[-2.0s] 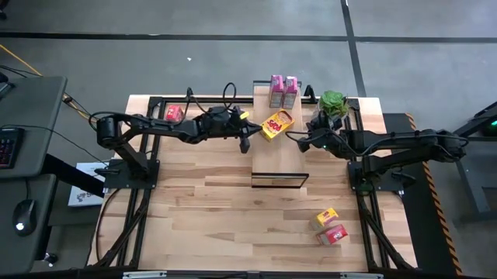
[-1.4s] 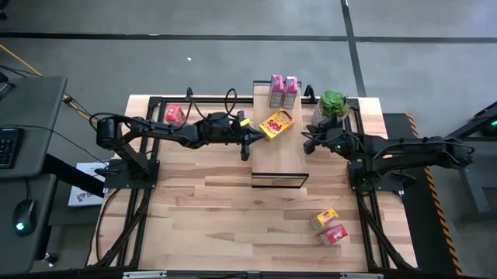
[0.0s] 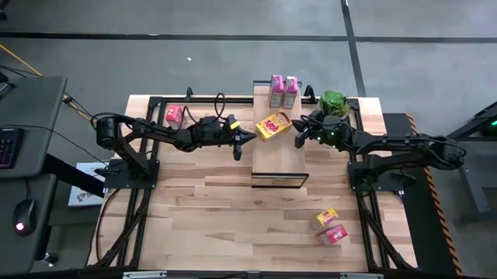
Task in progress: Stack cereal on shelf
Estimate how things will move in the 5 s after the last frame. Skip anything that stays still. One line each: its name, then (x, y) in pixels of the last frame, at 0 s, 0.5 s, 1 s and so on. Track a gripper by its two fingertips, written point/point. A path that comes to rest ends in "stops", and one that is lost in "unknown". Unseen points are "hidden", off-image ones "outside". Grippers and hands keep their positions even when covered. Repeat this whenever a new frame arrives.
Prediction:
yellow cereal box: (273, 126) (271, 126) (270, 127) (270, 128) (270, 128) (272, 127) (277, 126) (284, 126) (285, 124) stops
robot's left gripper: (256, 135)/(256, 135) (254, 129)/(254, 129) (252, 125)/(252, 125) stops
robot's right gripper: (291, 121)/(291, 121) (287, 131)/(287, 131) (284, 140)/(284, 140) (287, 128)/(287, 128) (283, 128)/(283, 128) (285, 129)/(285, 129) (288, 131)/(288, 131) (289, 132)/(289, 132) (288, 130)/(288, 130) (288, 131)/(288, 131) (293, 127)/(293, 127)

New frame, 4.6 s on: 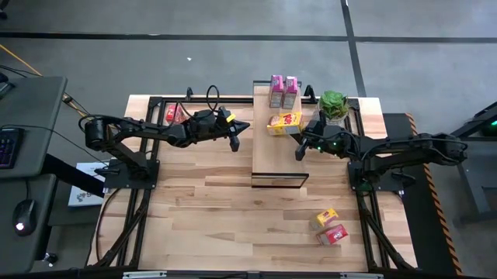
robot's right gripper: (288, 131)/(288, 131) (293, 126)/(293, 126) (294, 124)/(294, 124) (293, 125)/(293, 125) (290, 127)/(290, 127) (289, 129)/(289, 129) (288, 127)/(288, 127) (292, 128)/(299, 120) (304, 134)/(314, 126) (302, 128)/(311, 119) (301, 124)/(311, 116)

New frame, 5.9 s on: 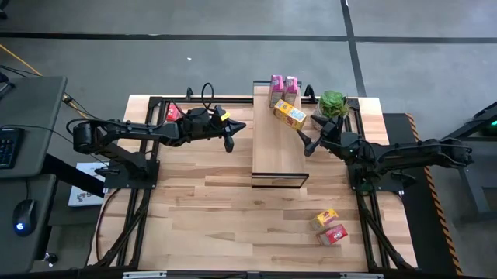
robot's right gripper: (297, 129)/(310, 116) (297, 128)/(311, 115) (292, 126)/(304, 113) (291, 125)/(302, 113) (293, 122)/(299, 115) (293, 122)/(297, 118) (293, 122)/(297, 117) (294, 134)/(298, 128) (288, 124)/(293, 120) (291, 116)/(297, 113) (293, 114)/(299, 112)

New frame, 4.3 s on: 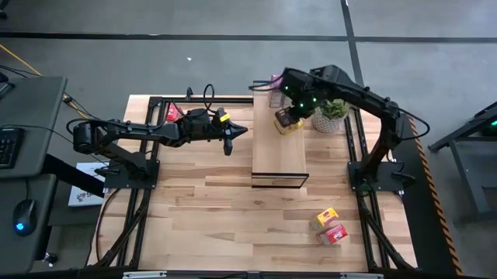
yellow cereal box: (288, 122) (291, 118) (294, 118) (293, 116) (289, 112) stops
robot's left gripper: (247, 130)/(247, 130) (247, 130)/(247, 130) (247, 131)/(247, 131) (247, 130)/(247, 130) (247, 130)/(247, 130) (247, 133)/(247, 133) (247, 134)/(247, 134) (249, 135)/(249, 135) (262, 127)/(262, 127) (277, 114)/(277, 114) (277, 111)/(277, 111)
robot's right gripper: (289, 121)/(295, 118) (292, 115)/(297, 112) (295, 121)/(301, 118) (293, 119)/(300, 115) (291, 119)/(302, 112) (290, 125)/(299, 117) (299, 117)/(308, 108) (314, 136)/(320, 130) (307, 129)/(307, 129) (310, 124)/(310, 124) (305, 116)/(305, 116)

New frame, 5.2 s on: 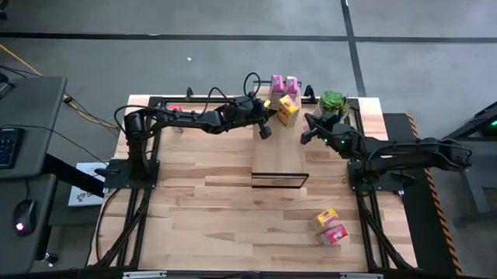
robot's left gripper: (276, 111)/(276, 111) (277, 112)/(277, 112) (278, 112)/(278, 112) (277, 111)/(277, 111) (278, 111)/(278, 111) (283, 117)/(283, 117) (283, 118)/(283, 118) (284, 116)/(284, 116) (283, 116)/(283, 116) (268, 109)/(268, 109) (238, 119)/(238, 119)
robot's right gripper: (305, 114)/(305, 114) (299, 116)/(299, 116) (298, 116)/(298, 116) (297, 117)/(297, 117) (294, 120)/(294, 120) (293, 121)/(293, 121) (295, 119)/(295, 119) (297, 119)/(297, 119) (298, 120)/(298, 120) (308, 121)/(308, 121) (302, 128)/(302, 128)

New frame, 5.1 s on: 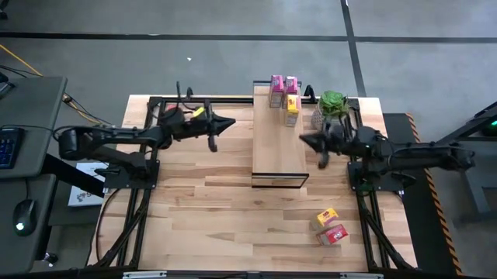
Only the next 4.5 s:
robot's right gripper: (300, 136)/(300, 136) (299, 155)/(298, 152) (304, 189)/(306, 179) (330, 225)/(335, 213) (330, 230)/(331, 218) (331, 228)/(333, 216) (328, 222)/(330, 210) (329, 225)/(330, 211) (325, 226)/(331, 206) (325, 227)/(330, 207)

